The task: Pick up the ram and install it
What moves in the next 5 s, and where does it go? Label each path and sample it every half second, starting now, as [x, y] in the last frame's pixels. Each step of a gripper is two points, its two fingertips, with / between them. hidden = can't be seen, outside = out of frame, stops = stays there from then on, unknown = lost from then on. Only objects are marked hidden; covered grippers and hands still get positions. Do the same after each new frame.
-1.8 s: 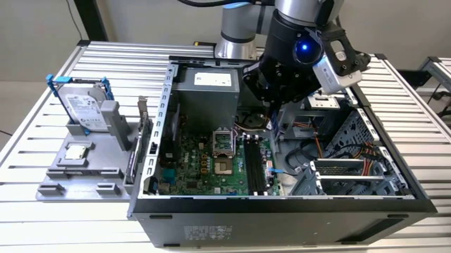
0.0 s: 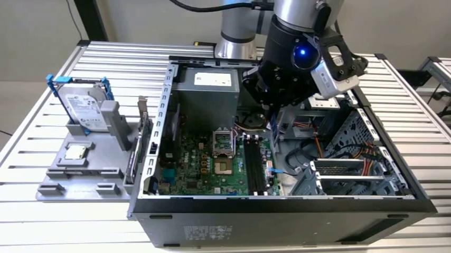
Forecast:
gripper: [270, 117]/[270, 117] [270, 117]/[270, 117] [270, 118]/[270, 118] [270, 119]/[270, 119] [269, 120]/[269, 120] [269, 121]/[269, 121] [269, 122]/[269, 122] [269, 123]/[269, 123] stops

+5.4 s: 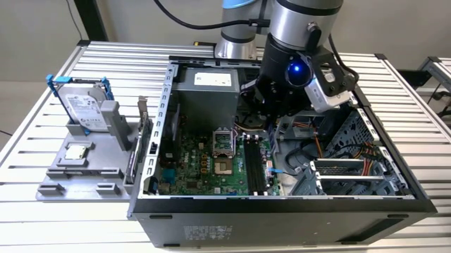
blue RAM stick: [271, 139] [270, 140] [270, 140] [270, 141] [270, 142] [270, 143] [269, 143] [269, 144] [268, 145] stops
gripper: [268, 126]/[268, 126] [268, 127]/[268, 127] [267, 128]/[267, 128] [267, 129]/[267, 129] [267, 130]/[267, 130] [267, 131]/[267, 131] [266, 131]/[266, 131] [266, 132]/[266, 132] [266, 133]/[266, 133] stops

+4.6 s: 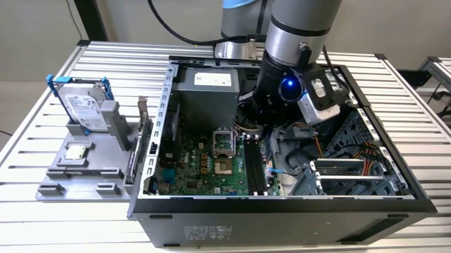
blue RAM stick: [267, 147] [267, 148] [266, 149] [265, 151] [265, 152] [265, 152] [265, 153] [265, 153] [266, 155] [266, 157] [267, 159]
gripper: [265, 135]/[265, 135] [264, 137]/[264, 137] [264, 138]/[264, 138] [263, 140]/[263, 140] [263, 141]/[263, 141] [263, 141]/[263, 141] [263, 141]/[263, 141] [263, 141]/[263, 141] [263, 142]/[263, 142] [262, 144]/[262, 144] [263, 146]/[263, 146]

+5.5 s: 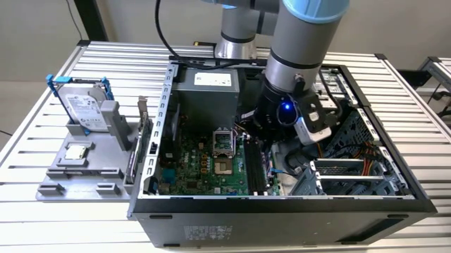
blue RAM stick: [268, 161] [267, 163] [266, 165] [266, 166] [266, 167] [266, 168] stops
gripper: [265, 148]/[265, 148] [264, 151]/[264, 151] [264, 153]/[264, 153] [264, 155]/[264, 155] [263, 156]/[263, 156] [264, 158]/[264, 158] [264, 159]/[264, 159] stops

